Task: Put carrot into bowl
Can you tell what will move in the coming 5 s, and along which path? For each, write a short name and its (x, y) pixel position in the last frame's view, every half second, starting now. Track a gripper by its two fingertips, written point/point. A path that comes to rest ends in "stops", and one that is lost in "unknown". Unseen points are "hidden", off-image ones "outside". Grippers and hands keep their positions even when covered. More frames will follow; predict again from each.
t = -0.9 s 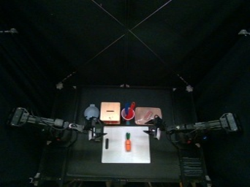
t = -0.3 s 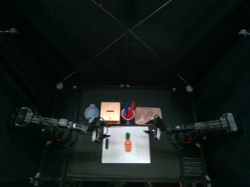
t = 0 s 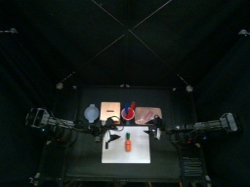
toy carrot: (128, 143) (128, 143) (128, 143) (128, 143) (128, 143) (128, 143) (128, 143) (128, 140) (117, 127) (105, 117) (96, 113)
robot's left gripper: (117, 129)/(119, 137) (119, 131)/(126, 135) (123, 141)/(131, 143) (123, 141)/(131, 143) (123, 143)/(131, 145) (124, 143)/(132, 145) (124, 143)/(132, 145) (126, 142)/(132, 145) (119, 129)/(125, 132) (90, 112)/(97, 114) (88, 111)/(94, 112)
robot's right gripper: (144, 131)/(146, 123) (145, 132)/(146, 124) (146, 133)/(148, 125) (146, 133)/(148, 125) (146, 133)/(148, 125) (147, 133)/(148, 125) stops

